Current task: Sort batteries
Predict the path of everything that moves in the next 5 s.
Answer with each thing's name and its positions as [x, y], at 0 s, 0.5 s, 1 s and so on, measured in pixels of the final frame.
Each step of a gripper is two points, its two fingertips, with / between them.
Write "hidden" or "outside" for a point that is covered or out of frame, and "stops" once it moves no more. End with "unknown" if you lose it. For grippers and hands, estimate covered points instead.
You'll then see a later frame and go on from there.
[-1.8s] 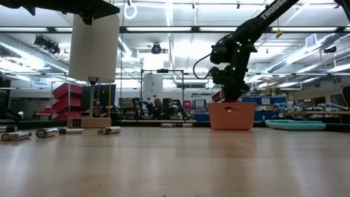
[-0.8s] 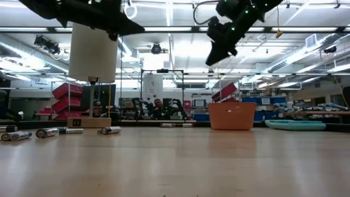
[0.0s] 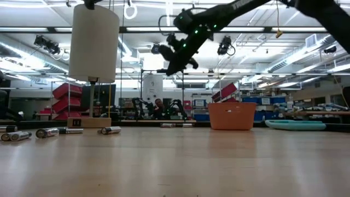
robot's left gripper: outside [117, 4]/[117, 4] [117, 9]/[117, 9] [117, 8]/[117, 8] [116, 10]/[116, 10] stops
robot's right gripper: [166, 75]/[166, 75] [165, 107]/[165, 107] [170, 107]/[170, 107] [172, 107]/[172, 107] [171, 115]/[171, 115] [176, 118]/[176, 118] [177, 119]/[177, 119] [175, 118]/[175, 118] [171, 116]/[171, 116] [177, 118]/[177, 118] [176, 127]/[176, 127]

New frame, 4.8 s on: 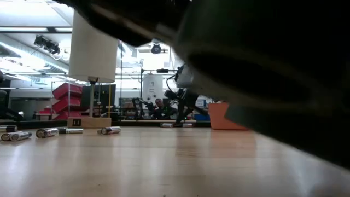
robot's left gripper: [116, 11]/[116, 11] [116, 13]/[116, 13] [116, 14]/[116, 14] [116, 14]/[116, 14] [115, 16]/[115, 16] [115, 19]/[115, 19] stops
robot's right gripper: [177, 125]/[177, 125] [173, 119]/[173, 119] [179, 120]/[179, 120] [177, 124]/[177, 124] [177, 124]/[177, 124] [173, 113]/[173, 113] [177, 121]/[177, 121] [178, 125]/[178, 125] [170, 112]/[170, 112] [179, 123]/[179, 123] [174, 122]/[174, 122]

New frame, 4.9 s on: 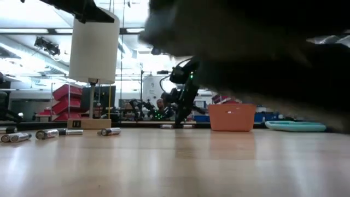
silver and black battery: [166, 126] [166, 126] [165, 126] [165, 125] [154, 126] [130, 126] [112, 126] [104, 126] [110, 126] [121, 126] [132, 126]
silver and black battery: [167, 126] [167, 126] [167, 126] [166, 125] [157, 126] [147, 126] [138, 126] [133, 126] [132, 126] [133, 126] [136, 126]
robot's right gripper: [175, 123]/[175, 123] [173, 119]/[173, 119] [171, 124]/[171, 124] [173, 125]/[173, 125] [171, 117]/[171, 117] [182, 123]/[182, 123] [174, 125]/[174, 125] [177, 123]/[177, 123] [175, 116]/[175, 116] [180, 122]/[182, 122] [181, 123]/[184, 122]

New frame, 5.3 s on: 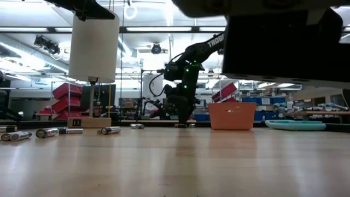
silver and black battery: [139, 126] [143, 126] stops
black and copper battery: [180, 125] [180, 125] [180, 125] [180, 125] [180, 125] [180, 125] [179, 125] [176, 125] [173, 125] [163, 126] [146, 126]
robot's left gripper: [115, 18]/[115, 18] [115, 16]/[115, 16] [115, 17]/[115, 17] [113, 19]/[113, 19] [114, 19]/[114, 19] [114, 15]/[114, 15] [114, 15]/[114, 15] [114, 15]/[114, 15] [114, 15]/[114, 15] [114, 15]/[114, 15] [121, 27]/[121, 27]
robot's right gripper: [181, 123]/[184, 123] [197, 127]/[200, 126] [183, 126]/[185, 124] [172, 108]/[174, 109] [186, 93]/[188, 94] [173, 91]/[177, 91] [176, 118]/[181, 118] [174, 119]/[179, 118] [178, 121]/[183, 121] [179, 123]/[184, 124] [169, 97]/[172, 99]

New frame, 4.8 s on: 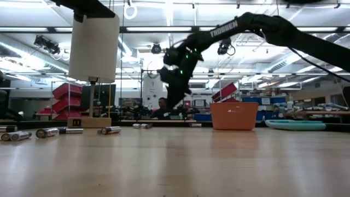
black and copper battery: [149, 126] [141, 126] [139, 126] stops
robot's left gripper: [115, 17]/[115, 17] [132, 41]/[132, 40] [129, 71]/[129, 71] [127, 89]/[127, 89] [135, 110]/[135, 110] [132, 113]/[132, 113] [128, 115]/[130, 115] [128, 116]/[131, 115] [127, 117]/[133, 116] [131, 117]/[137, 116] [132, 117]/[137, 115]
robot's right gripper: [168, 106]/[171, 107] [177, 77]/[178, 79] [188, 41]/[189, 44] [192, 40]/[192, 43] [192, 39]/[192, 42] [192, 39]/[192, 42] [192, 39]/[192, 42] [194, 41]/[194, 44] [195, 41]/[195, 44] stops

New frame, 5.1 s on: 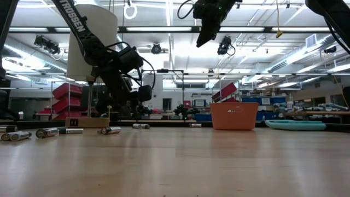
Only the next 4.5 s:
silver and black battery: [136, 126] [136, 126] [136, 126] [136, 126] [138, 126] [147, 116] [162, 92] [176, 50] [172, 48] [172, 37]
silver and black battery: [145, 126] [145, 126] [146, 126] [147, 126] [148, 126] [151, 126] [154, 126] stops
robot's left gripper: [132, 117]/[137, 115] [133, 116]/[138, 115] [131, 126]/[137, 125] [133, 129]/[137, 128] [139, 128]/[140, 127] [144, 119]/[146, 119] [158, 93]/[159, 93] [171, 52]/[172, 51] [167, 49]/[167, 49] [168, 38]/[168, 37]
robot's right gripper: [197, 43]/[197, 46] [197, 43]/[197, 46] [197, 43]/[197, 46] [197, 43]/[197, 46] [198, 43]/[198, 46] [202, 41]/[202, 44] [202, 23]/[200, 26] [210, 34]/[207, 38] [194, 28]/[191, 32] [185, 27]/[184, 28]

